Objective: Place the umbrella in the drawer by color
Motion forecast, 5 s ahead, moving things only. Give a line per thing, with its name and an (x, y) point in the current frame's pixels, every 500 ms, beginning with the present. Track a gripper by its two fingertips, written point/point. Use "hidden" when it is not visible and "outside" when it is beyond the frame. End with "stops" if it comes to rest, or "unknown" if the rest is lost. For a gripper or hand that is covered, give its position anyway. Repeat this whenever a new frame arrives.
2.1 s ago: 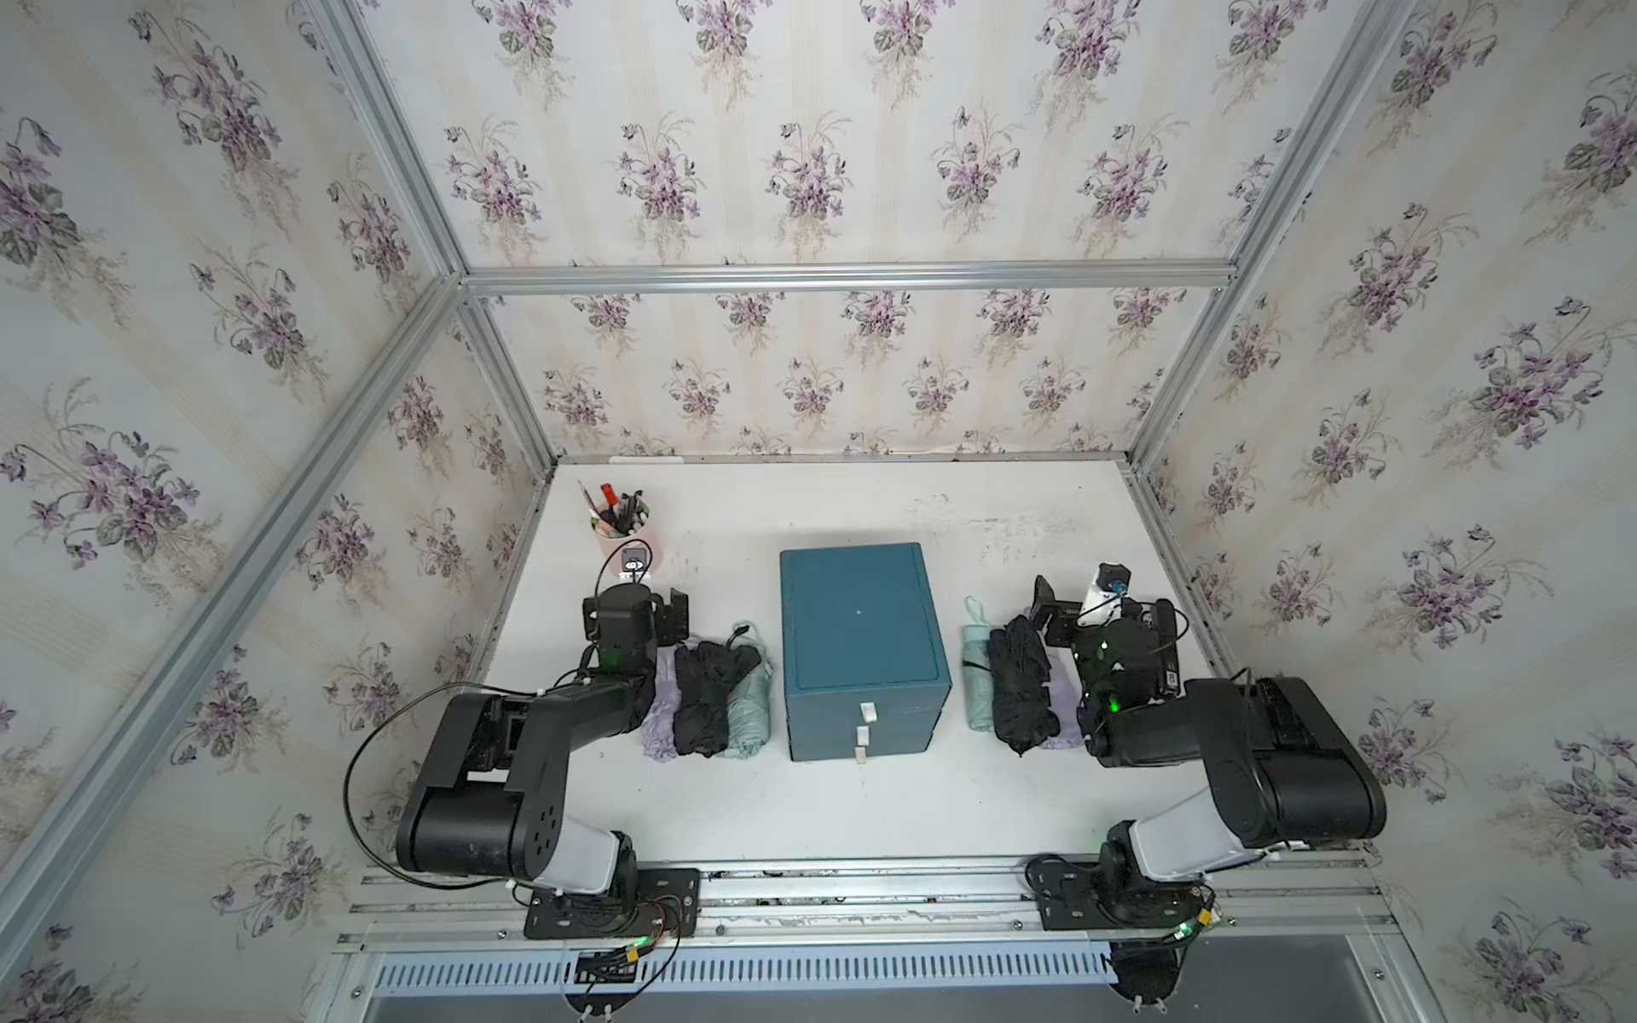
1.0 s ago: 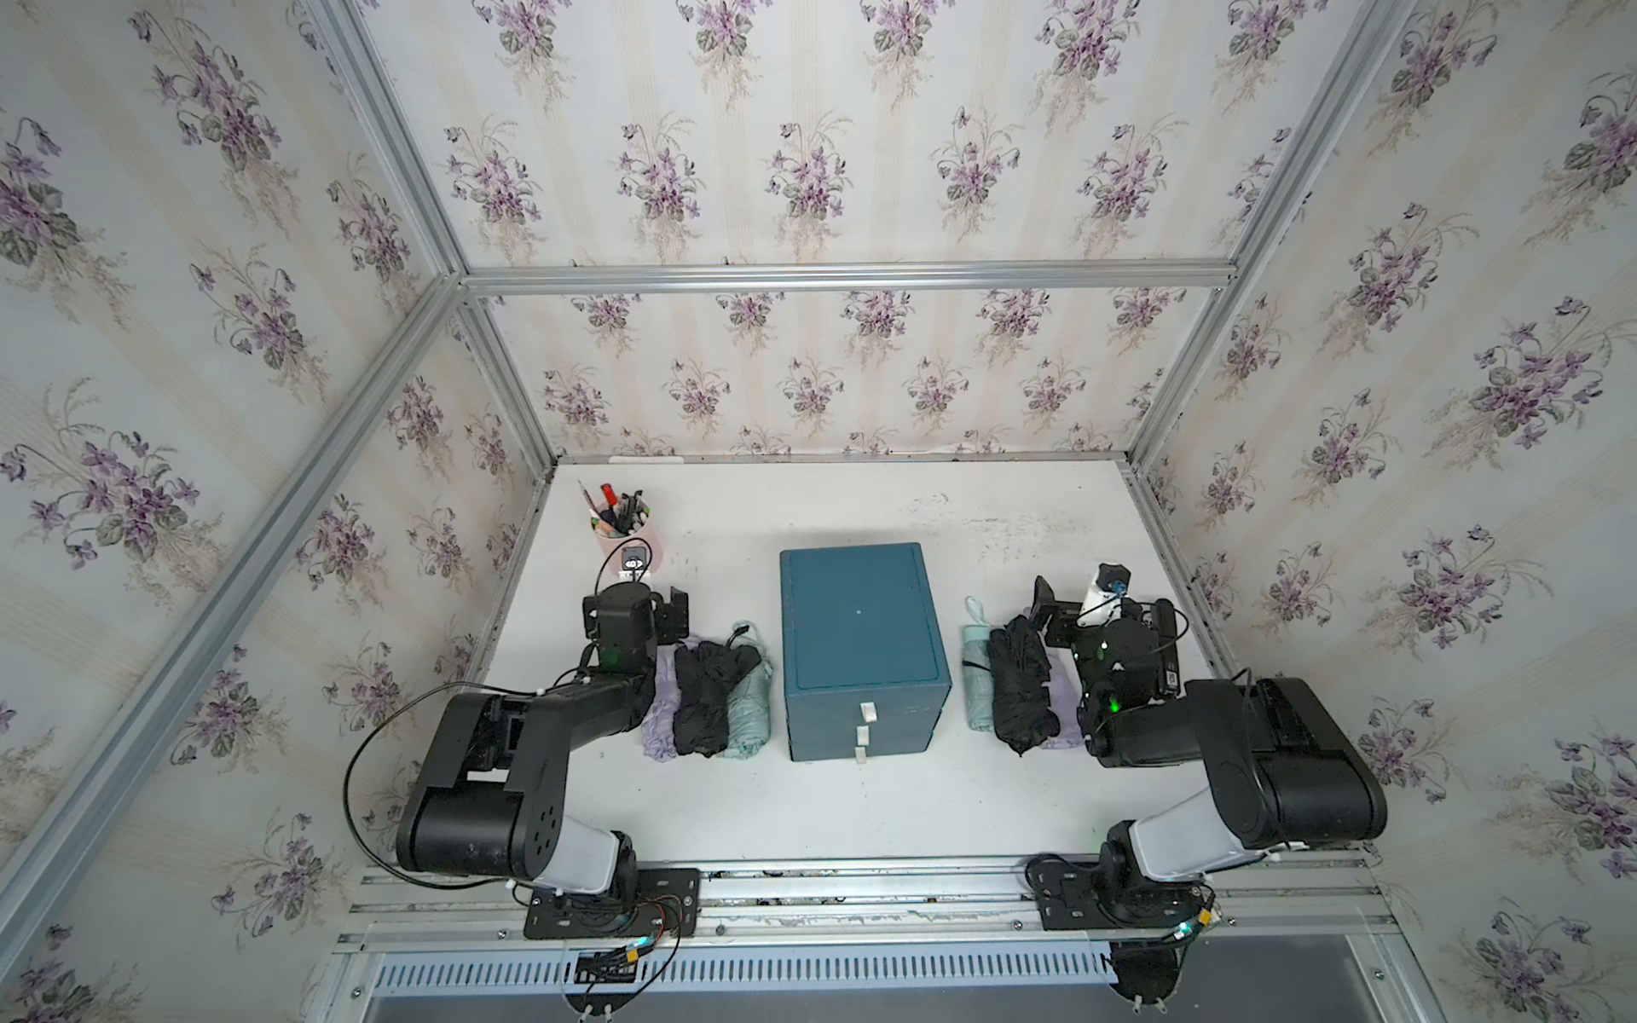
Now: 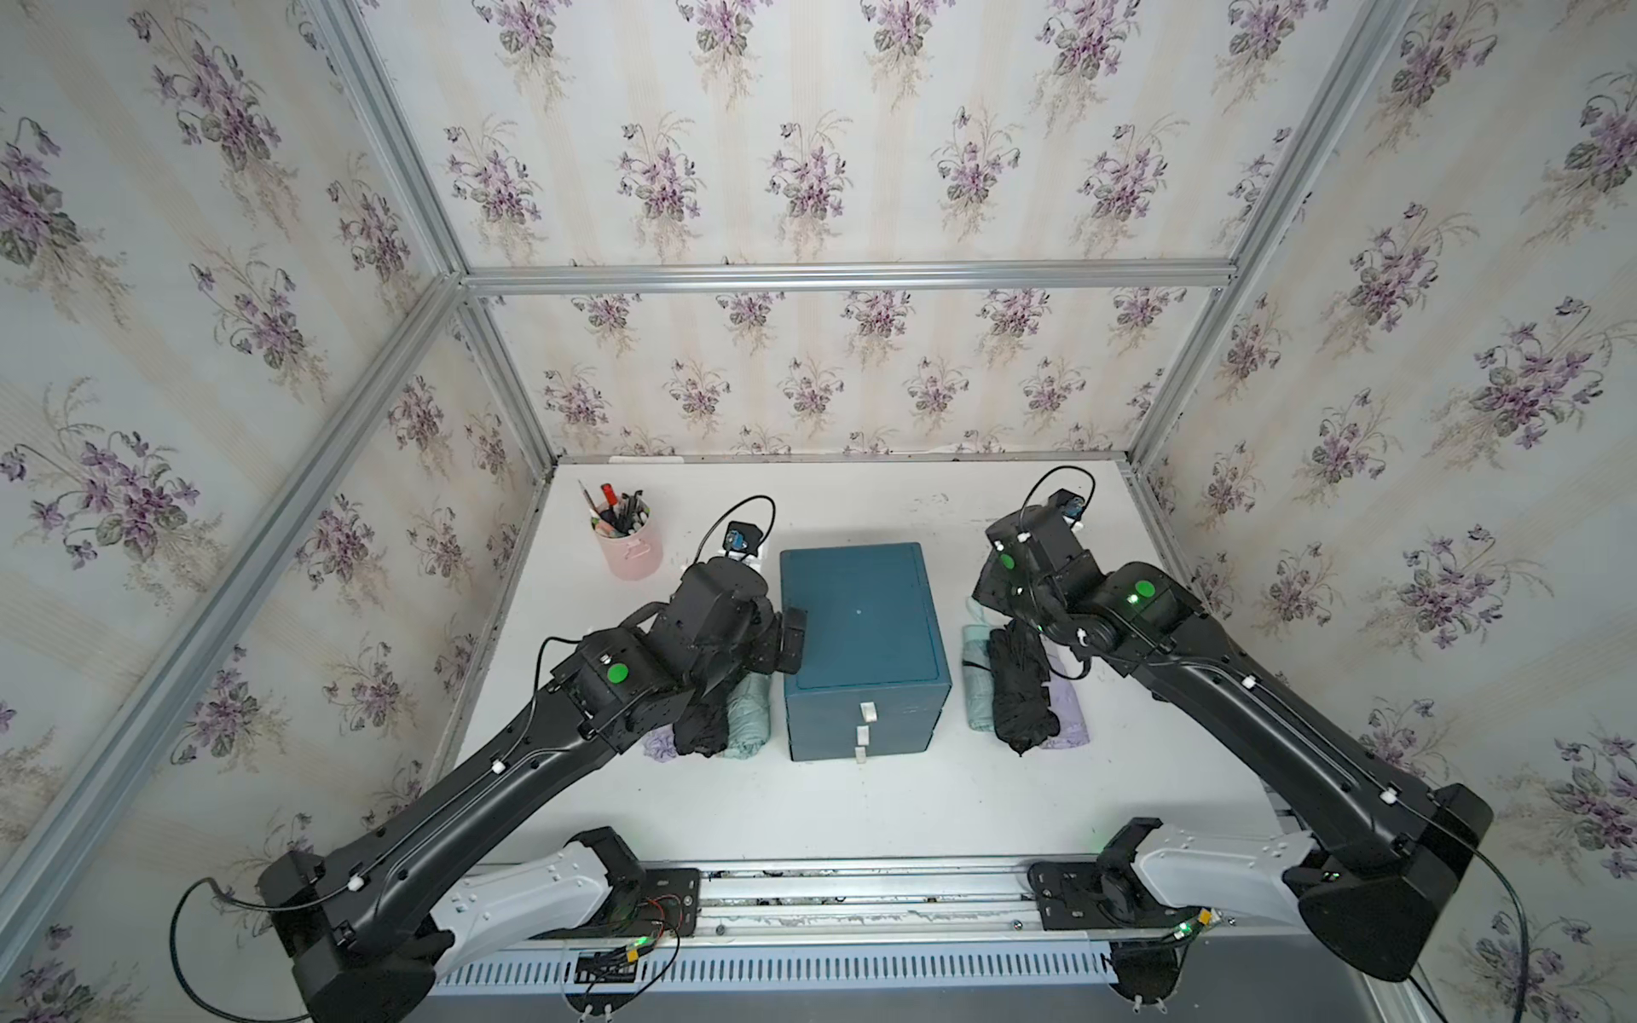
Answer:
robot's left gripper: (729, 599)/(802, 614) (758, 631)/(820, 642) (737, 639)/(807, 646) (752, 650)/(818, 659) (764, 637)/(819, 644) (772, 616)/(820, 620) (779, 605)/(816, 604) (788, 580)/(817, 577) (790, 564)/(817, 560) (793, 557)/(817, 552) (793, 555)/(824, 548)
robot's right gripper: (983, 572)/(1022, 587) (978, 624)/(1015, 631) (905, 718)/(939, 711) (854, 737)/(888, 729) (860, 706)/(861, 706) (861, 681)/(863, 681) (871, 698)/(873, 698) (882, 738)/(883, 738) (887, 759)/(888, 759) (888, 788)/(890, 787) (884, 792)/(906, 786)

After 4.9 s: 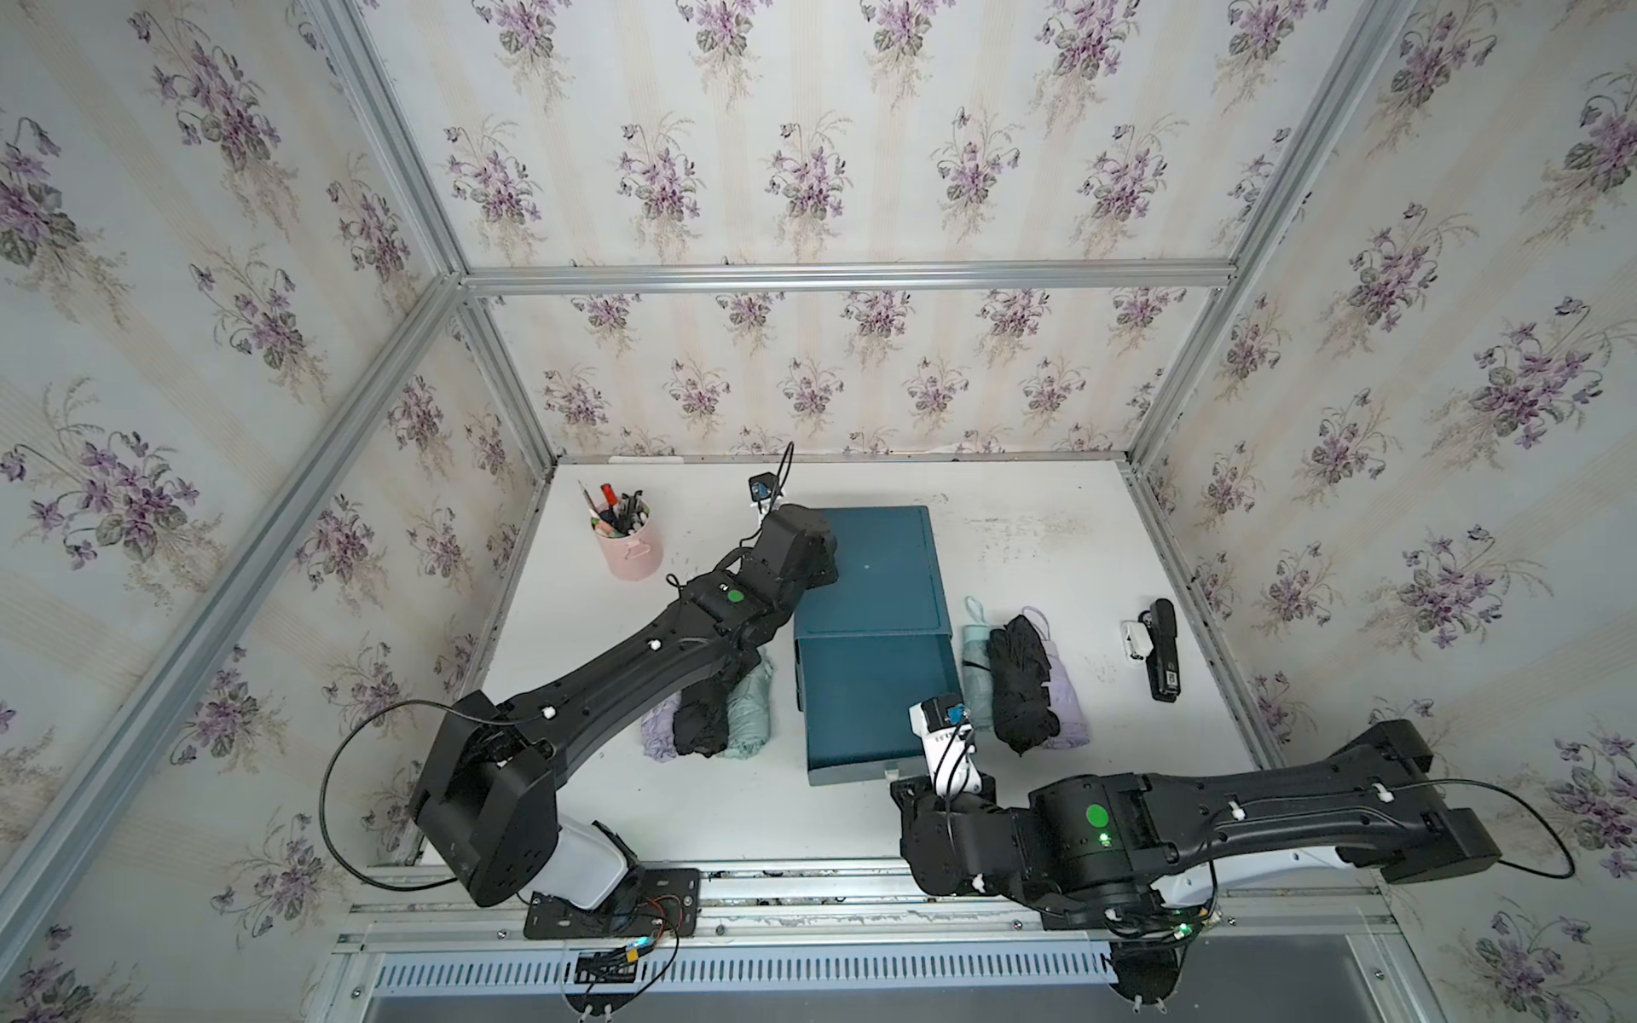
black folded umbrella: (1021, 683) (1021, 683) (1021, 683) (1021, 683) (1022, 672) (1025, 654) (1028, 635) (950, 623) (864, 637) (852, 637) (838, 641)
robot's left gripper: (795, 554)/(821, 548) (760, 578)/(816, 571) (704, 599)/(750, 596) (651, 652)/(703, 647) (689, 679)/(736, 680) (713, 683)/(758, 686) (715, 669)/(761, 673) (756, 620)/(810, 632) (796, 609)/(849, 617) (814, 614)/(858, 622) (841, 611)/(852, 609)
robot's right gripper: (893, 790)/(896, 789) (900, 749)/(948, 741) (1013, 644)/(1066, 665) (1016, 661)/(1076, 684) (1006, 680)/(1060, 697) (996, 689)/(1033, 700) (1014, 662)/(1024, 666) (937, 623)/(947, 621) (856, 659)/(867, 653) (836, 652)/(848, 646) (823, 661)/(842, 650)

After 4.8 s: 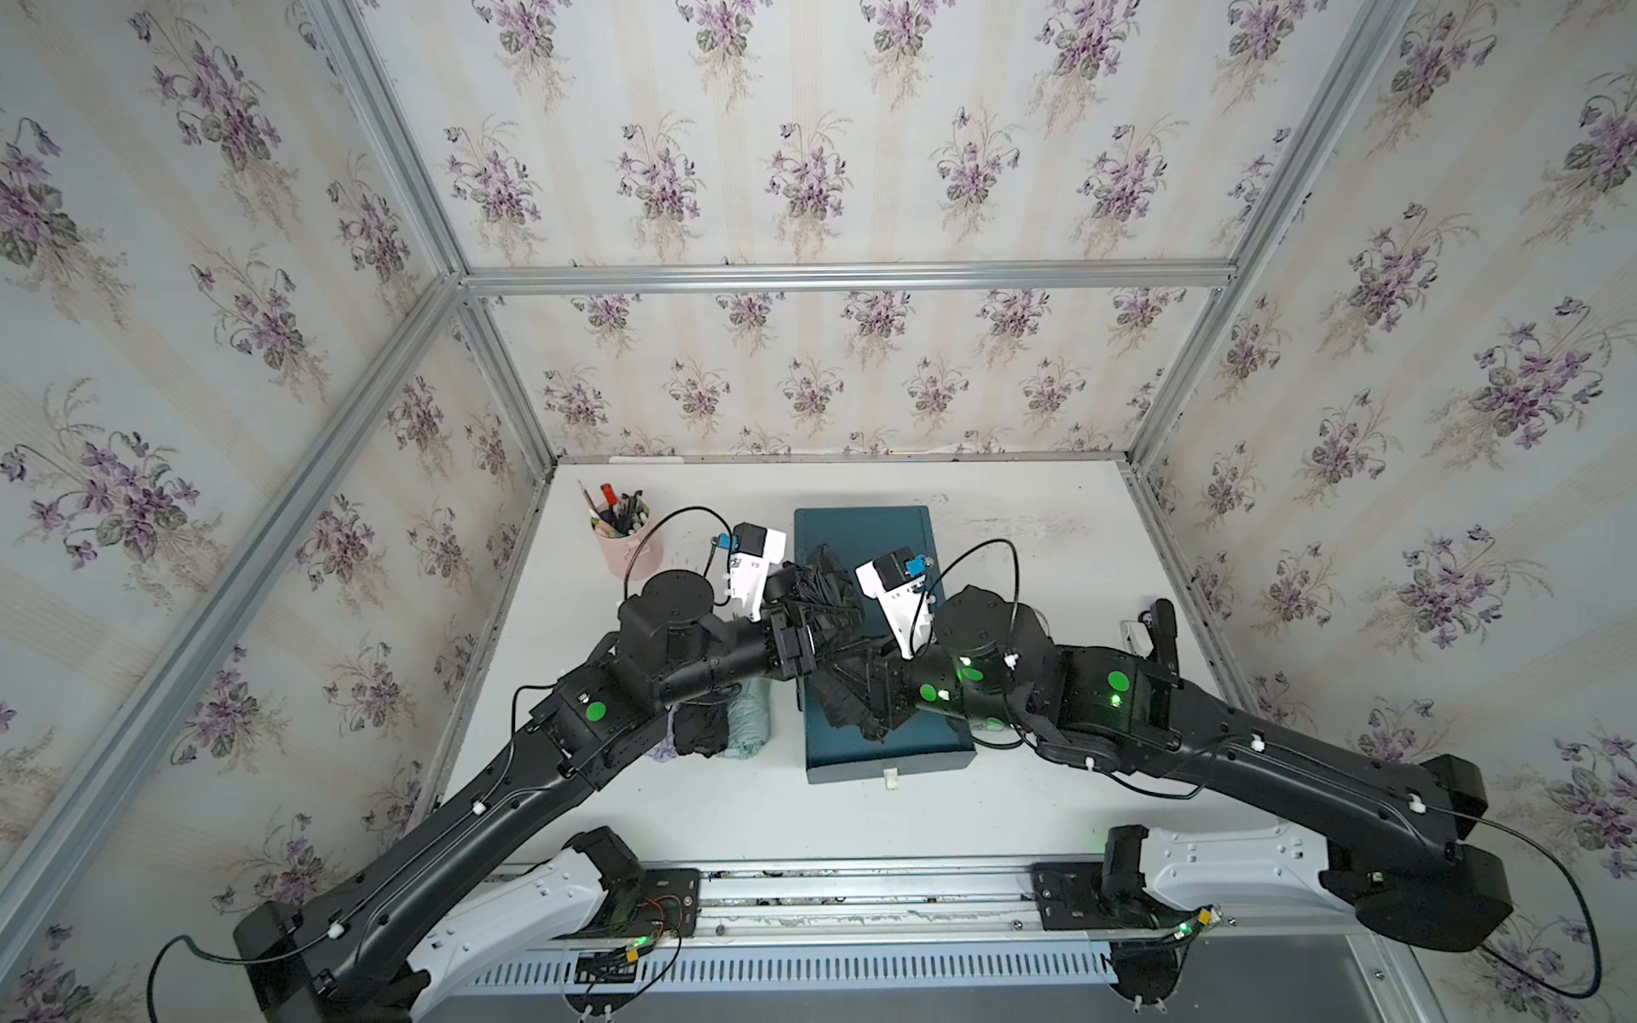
black folded umbrella: (844, 642) (832, 637) (834, 631) (832, 642) (862, 669) (891, 695) (895, 700) (881, 691) (868, 682) (853, 677) (837, 675)
robot's left gripper: (833, 615)/(857, 615) (837, 610)/(846, 606) (845, 602)/(849, 597) (829, 612)/(848, 600) (733, 642)/(789, 641) (768, 704)/(816, 712) (790, 702)/(824, 710) (793, 710)/(818, 717) (797, 713)/(819, 719) (803, 712)/(824, 718) (793, 699)/(817, 705)
robot's right gripper: (824, 661)/(835, 655) (834, 658)/(880, 640) (841, 667)/(874, 659) (856, 669)/(858, 669) (911, 675)/(915, 675) (935, 722)/(939, 722) (905, 725)/(909, 725) (895, 710)/(899, 711) (875, 689)/(879, 690) (848, 683)/(853, 685) (841, 671)/(879, 679)

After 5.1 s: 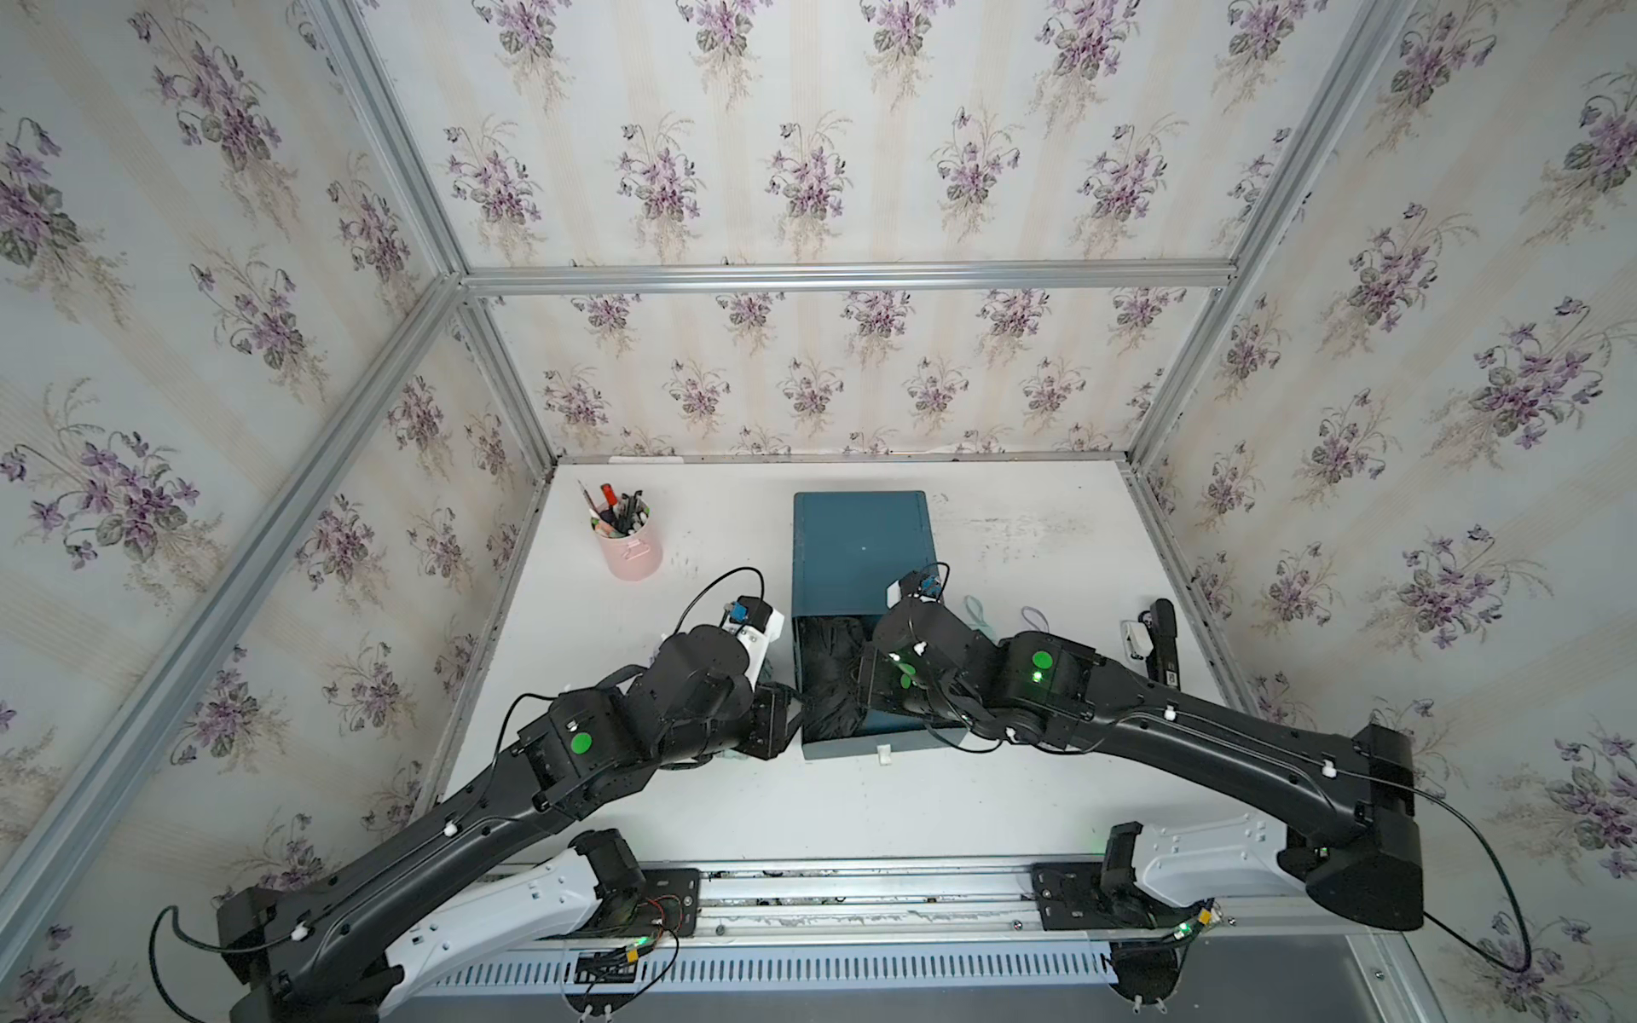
black folded umbrella: hidden hidden (708, 696) (708, 696) (708, 696) (711, 701) (711, 706) (711, 706) (714, 703) (716, 644) (741, 611)
robot's left gripper: (789, 698)/(813, 704) (757, 693)/(791, 699) (656, 702)/(702, 694) (685, 698)/(725, 691) (686, 702)/(728, 698) (688, 719)/(720, 716) (703, 713)/(707, 712) (685, 741)/(718, 734) (705, 736)/(707, 735) (709, 690)/(710, 690) (742, 659)/(742, 659)
robot's right gripper: (845, 673)/(875, 679) (834, 675)/(854, 677) (860, 688)/(889, 687) (866, 708)/(894, 705) (866, 706)/(894, 704) (865, 702)/(893, 700) (870, 705)/(895, 702) (873, 707)/(898, 705) (868, 707)/(893, 705) (833, 696)/(864, 690) (747, 674)/(787, 660)

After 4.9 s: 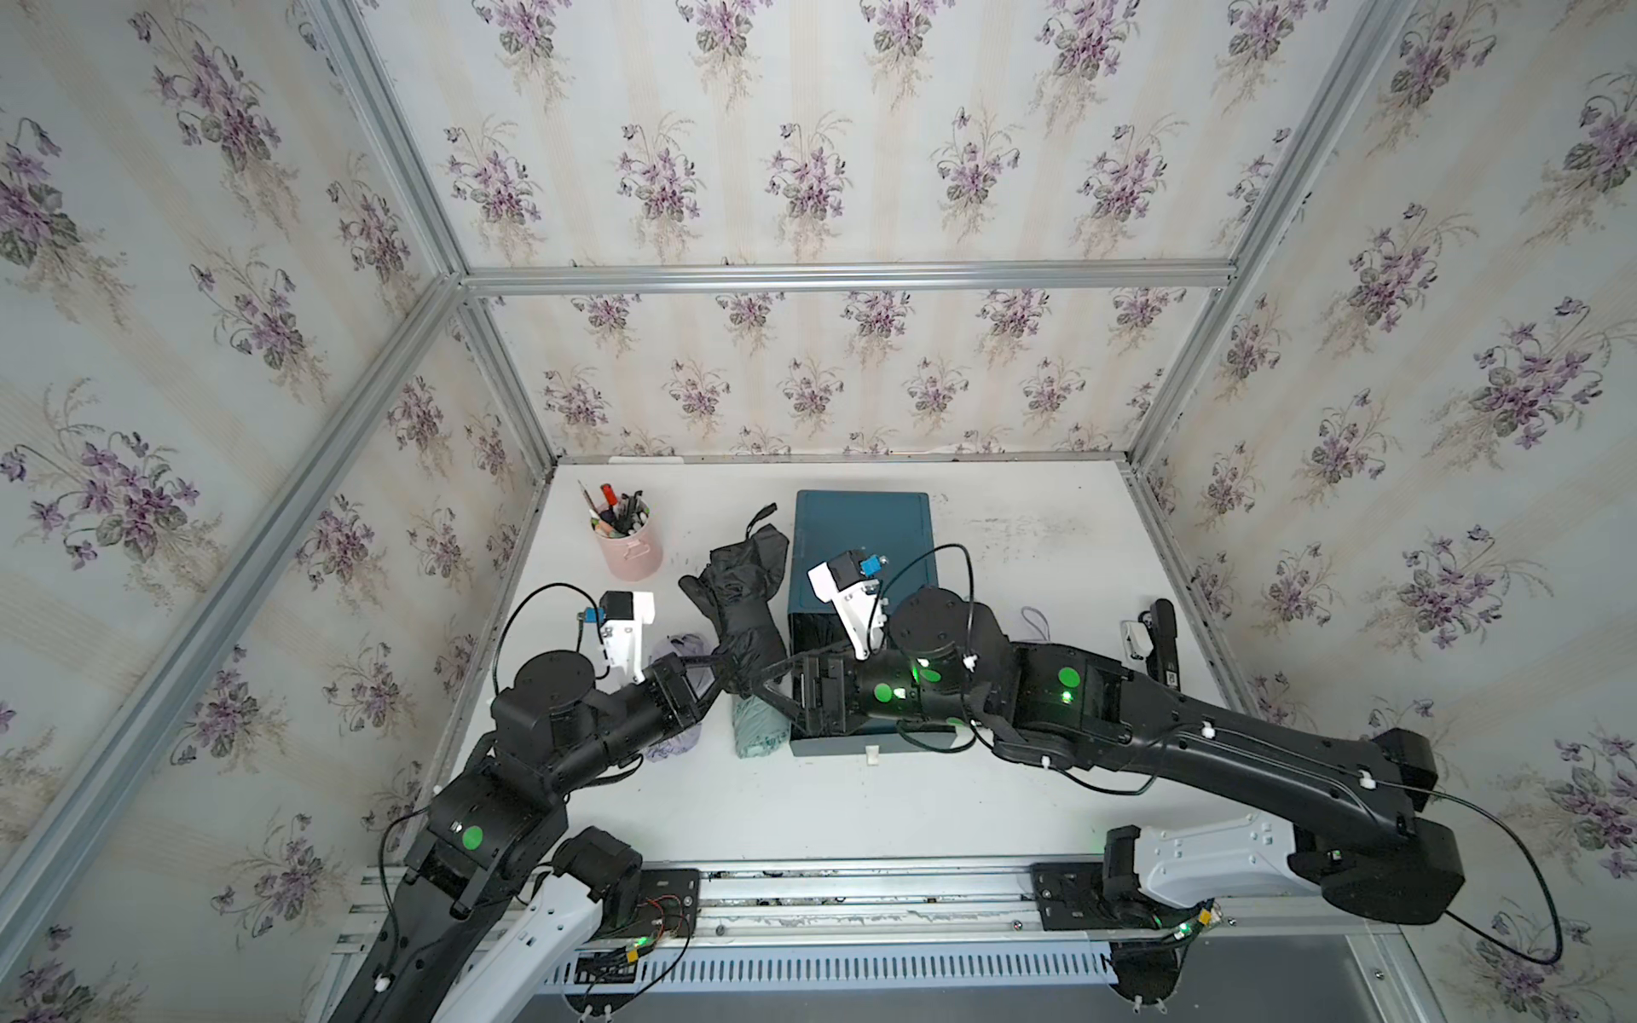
black folded umbrella: (742, 606) (738, 632) (734, 642) (731, 641) (729, 635) (732, 627) (788, 621) (890, 665) stops
robot's left gripper: (736, 658)/(736, 658) (748, 665)/(748, 665) (746, 670)/(746, 670) (745, 666)/(745, 666) (741, 664)/(741, 664) (743, 669)/(743, 669) (721, 679)/(750, 683) (748, 680)/(783, 677) (767, 686)/(800, 683) stops
robot's right gripper: (751, 683)/(790, 668) (758, 656)/(801, 645) (766, 665)/(799, 667) (746, 674)/(770, 682) (742, 671)/(767, 681) (754, 672)/(765, 677) (800, 659)/(811, 660) (910, 721)/(924, 720) (903, 722)/(920, 724) (906, 710)/(924, 715) (880, 696)/(899, 700)

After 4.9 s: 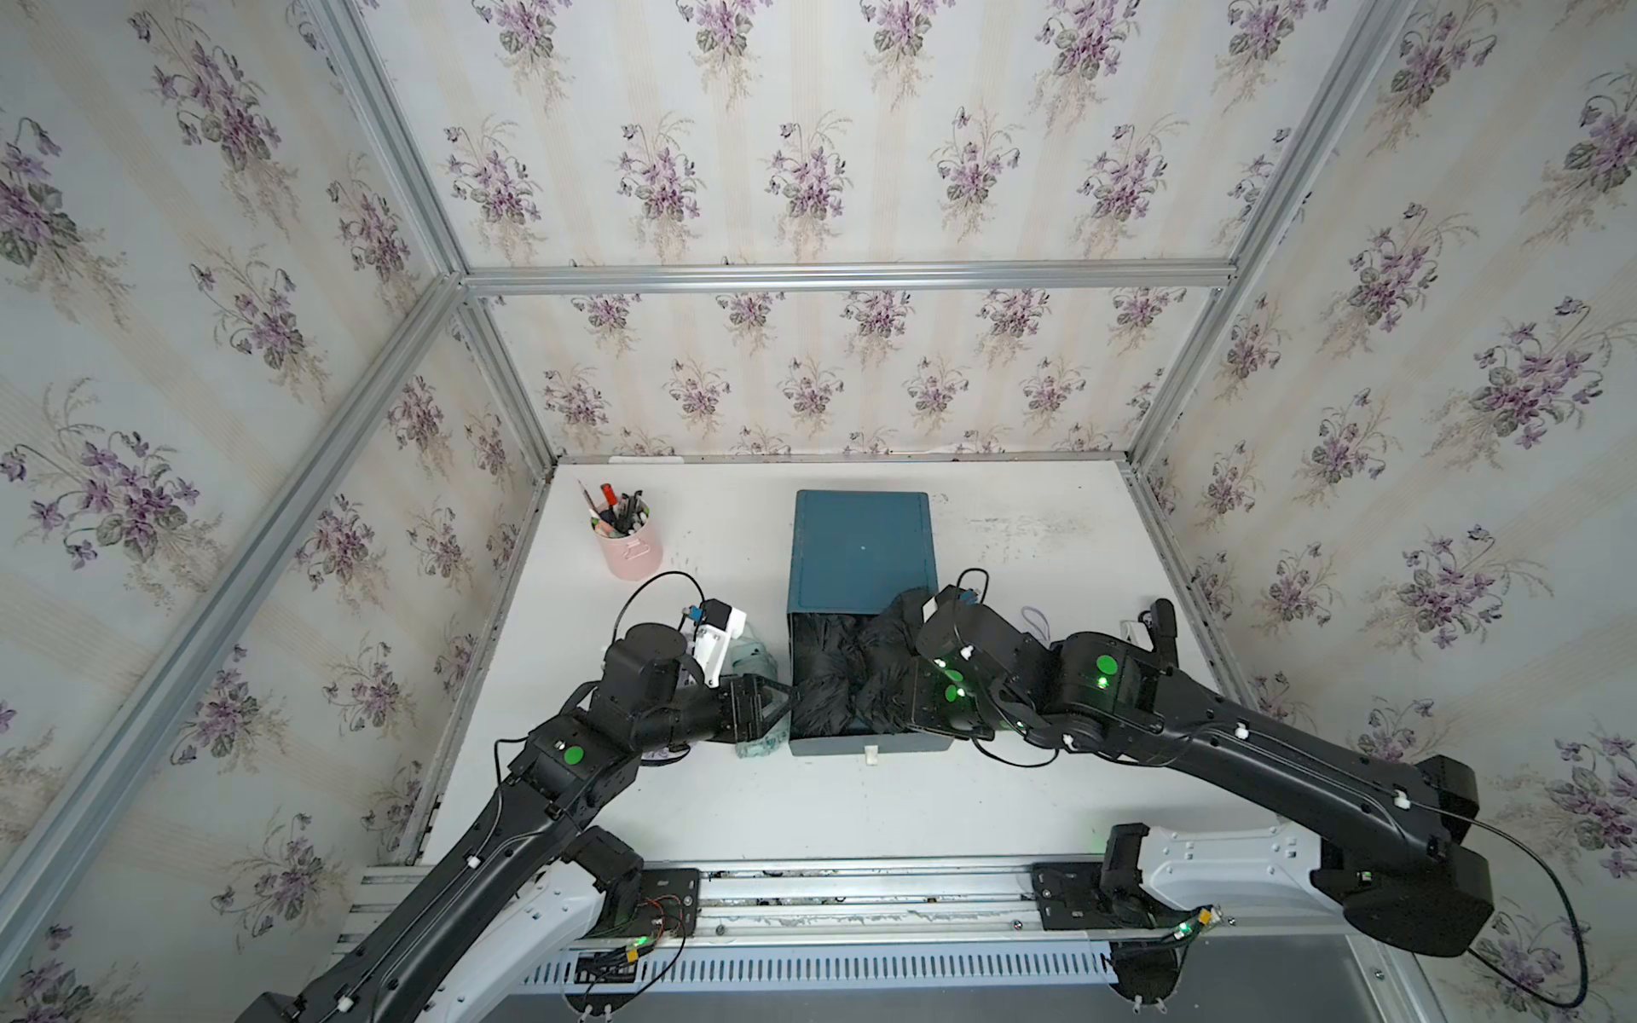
black folded umbrella: (826, 675) (811, 665) (811, 665) (811, 665) (821, 673) (824, 675) (824, 675) (824, 675) (822, 664) (823, 636) (824, 605)
black folded umbrella: (898, 668) (885, 668) (885, 670) (888, 670) (900, 672) (901, 673) (896, 673) (895, 673) (895, 662) (897, 633) (898, 602)
robot's left gripper: (773, 694)/(798, 694) (772, 692)/(795, 692) (771, 696)/(793, 695) (773, 698)/(796, 697) (773, 700)/(796, 700) (757, 680)/(792, 679) (754, 598)/(806, 596) (770, 586)/(814, 588) (784, 583)/(817, 587) stops
robot's right gripper: (887, 699)/(906, 703) (876, 667)/(920, 674) (899, 612)/(934, 616) (883, 632)/(885, 631) (879, 624)/(919, 626) (886, 619)/(939, 618) (872, 776)/(921, 756) (862, 760)/(893, 753) (870, 750)/(874, 749) (874, 713)/(877, 713) (868, 676)/(877, 675)

